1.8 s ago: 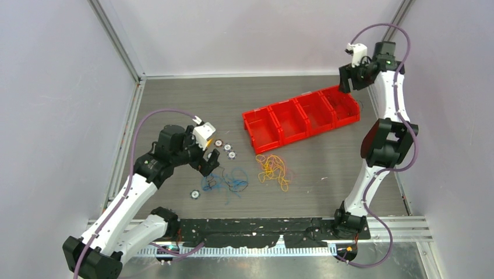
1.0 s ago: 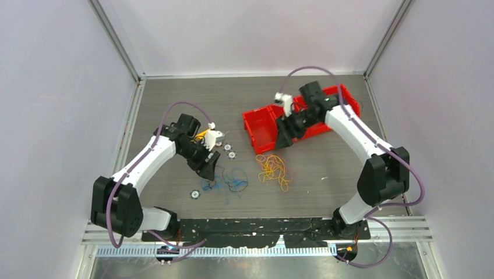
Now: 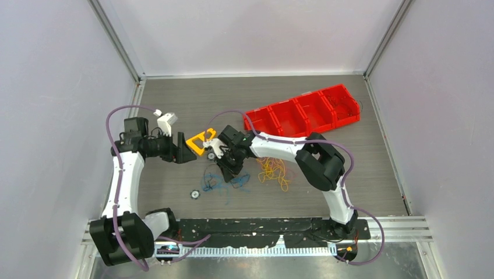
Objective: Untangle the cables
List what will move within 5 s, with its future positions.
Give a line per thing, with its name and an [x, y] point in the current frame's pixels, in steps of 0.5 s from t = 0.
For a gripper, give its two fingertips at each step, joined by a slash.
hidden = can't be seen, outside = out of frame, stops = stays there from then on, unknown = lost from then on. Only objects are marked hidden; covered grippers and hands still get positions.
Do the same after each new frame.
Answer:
black cable: [224, 177] [225, 171] [225, 163] [221, 149] [217, 134] [214, 121] [211, 114] [199, 105] [178, 88] [171, 89] [182, 102]
blue cable: [237, 181] [242, 173] [244, 165] [238, 158] [232, 152] [226, 146] [221, 141] [227, 133] [253, 147] [257, 145] [272, 113]
blue cable: [216, 186] [217, 184] [218, 182] [218, 173] [219, 165] [220, 159] [218, 154] [201, 137] [181, 124] [176, 122] [190, 144]
robot's left gripper: [184, 153]/[196, 156] [205, 167]/[209, 183] [211, 141]/[217, 165] [218, 138]/[218, 139] [203, 112]/[203, 112] [199, 99]/[199, 100] [199, 93]/[200, 93] [175, 76]/[175, 76] [156, 61]/[157, 61] [145, 63]/[146, 63] [166, 83]/[166, 83]
robot's right gripper: [227, 180]/[227, 180] [232, 160]/[232, 160] [230, 159]/[230, 159] [232, 160]/[231, 158] [240, 164]/[241, 163] [244, 155]/[249, 139] [219, 149]/[224, 139] [240, 145]/[240, 145] [258, 156]/[259, 156] [261, 160]/[261, 160] [270, 106]/[271, 105]

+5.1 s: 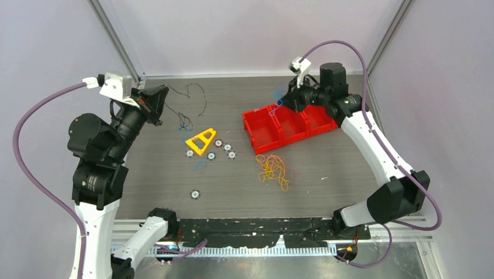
black cable: [185, 106] [191, 106] [197, 107] [195, 102] [187, 93] [179, 84] [180, 87] [187, 102] [192, 113] [194, 115] [194, 117]
blue cable: [277, 104] [301, 111] [311, 113] [311, 113] [311, 113] [311, 113] hidden hidden [311, 113] stops
blue cable: [194, 150] [197, 160] [204, 158] [213, 156] [220, 159] [228, 163] [244, 142] [285, 107] [313, 102] [316, 115] [316, 117]
robot's left gripper: [167, 84]/[168, 85] [174, 89]/[175, 89] [179, 91]/[179, 91] [182, 89]/[182, 89] [179, 89]/[180, 88] [165, 83]/[166, 82] [153, 69]/[153, 69] [171, 93]/[171, 93] [176, 99]/[176, 99] [178, 101]/[178, 101] [180, 104]/[180, 104]
robot's right gripper: [279, 102]/[280, 102] [319, 101]/[320, 101] [300, 102]/[315, 98] [229, 130]/[236, 113] [191, 144]/[199, 128] [204, 145]/[205, 145] [235, 139]/[236, 139] [280, 80]/[280, 79] [311, 86]/[312, 86] [309, 111]/[309, 111] [305, 111]/[317, 104]

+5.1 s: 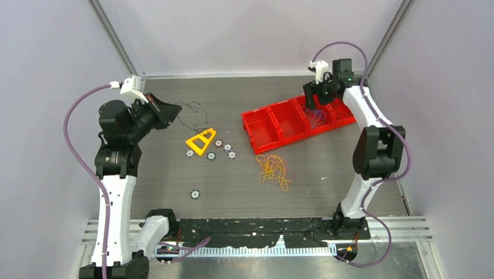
black cable: [194, 118] [224, 134] [228, 122] [229, 126] [234, 126] [244, 128] [247, 120] [243, 99] [323, 84] [339, 87] [342, 99]
robot's left gripper: [180, 106]/[181, 106] [209, 118]/[209, 118] [225, 111]/[225, 111] [214, 105]/[214, 106] [227, 112]/[227, 112] [234, 108]/[234, 108] [220, 109]/[220, 109] [241, 132]/[242, 132] [218, 127]/[228, 126] [215, 125]/[229, 126] [214, 124]/[228, 126]
robot's right gripper: [305, 107]/[320, 99] [269, 115]/[280, 102] [233, 135]/[239, 127] [275, 130]/[277, 128] [254, 123]/[259, 97] [223, 140]/[228, 118] [241, 117]/[241, 116] [232, 103]/[232, 103] [311, 81]/[311, 81] [337, 82]/[338, 82] [330, 83]/[345, 80]

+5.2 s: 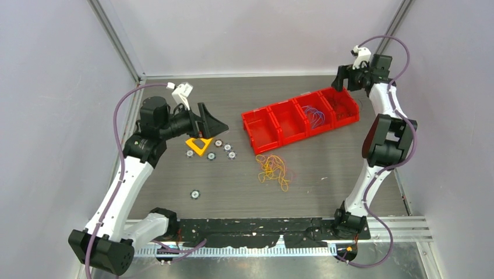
yellow cable: [273, 171] [273, 171] [273, 171] [265, 165] [259, 162] [259, 166] [257, 164] [256, 164] [256, 164] [254, 164] [253, 170]
pink cable: [278, 170] [278, 170] [278, 170] [270, 165] [264, 163] [264, 165] [263, 163] [261, 163] [260, 163] [257, 163] [252, 160]
robot's left gripper: [213, 124]/[228, 126] [208, 134]/[223, 145] [202, 139]/[218, 152] [208, 144]/[221, 163] [239, 145]/[242, 164] [245, 156]/[245, 166] [235, 167]/[236, 174] [239, 170]/[239, 174] [240, 168]/[241, 174] [243, 166]/[243, 168] [239, 156]/[239, 157]
robot's right gripper: [333, 85]/[350, 82] [320, 115]/[335, 107] [278, 162]/[285, 152] [272, 155]/[273, 154] [266, 152]/[266, 151] [264, 155]/[264, 155] [260, 151]/[260, 150] [259, 150]/[259, 149] [259, 150]/[259, 149] [258, 149]/[258, 149] [270, 157]/[270, 156]

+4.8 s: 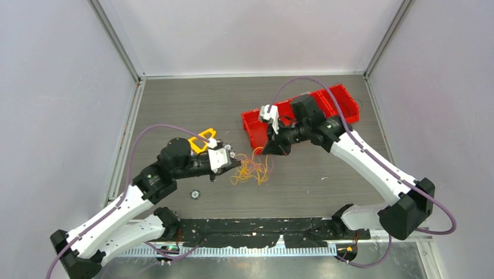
yellow cable: [251, 168] [259, 176] [261, 183] [259, 187] [260, 179] [261, 174] [266, 174] [275, 173] stops
pink cable: [255, 163] [247, 152] [245, 142] [254, 133] [236, 112] [206, 89] [164, 79] [235, 92] [265, 101] [268, 102] [261, 91]
robot's left gripper: [241, 163]/[242, 164] [232, 142]/[232, 143] [235, 119]/[235, 119] [246, 111]/[246, 112] [232, 87]/[232, 87] [188, 52]/[188, 53] [144, 39]/[145, 40] [226, 79]/[227, 80] [265, 84]/[265, 84] [264, 64]/[264, 64] [267, 59]/[267, 59]
robot's right gripper: [263, 152]/[263, 151] [277, 163]/[277, 162] [281, 172]/[287, 156] [254, 161]/[260, 138] [248, 175]/[249, 172] [258, 169]/[259, 168] [278, 185]/[280, 174] [258, 152]/[263, 128] [256, 133]/[266, 111] [268, 140]/[278, 120] [276, 149]/[287, 129]

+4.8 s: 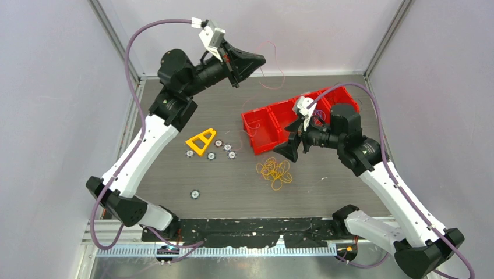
yellow cable: [275, 173] [275, 173] [275, 173] [275, 173] [275, 173] [275, 173] [275, 173] [275, 173] [272, 171] [266, 160] [260, 148]
pink cable: [259, 96] [264, 81] [267, 76] [269, 90] [263, 113] [260, 126] stops
robot's left gripper: [265, 57]/[265, 58] [269, 37]/[269, 38] [270, 38]/[271, 39] [271, 66]/[272, 66] [260, 106]/[260, 107] [259, 121]/[260, 122] [238, 88]/[252, 102] [218, 133]/[233, 143] [221, 133]/[233, 148] [255, 133]/[260, 160] [255, 154]/[257, 161]
robot's right gripper: [274, 148]/[285, 128] [281, 146]/[292, 127] [285, 142]/[297, 123] [288, 139]/[301, 122] [290, 139]/[304, 122] [292, 145]/[305, 130] [292, 156]/[303, 140] [279, 174]/[284, 161] [280, 164]/[280, 164] [272, 140]/[273, 140] [281, 104]/[281, 103]

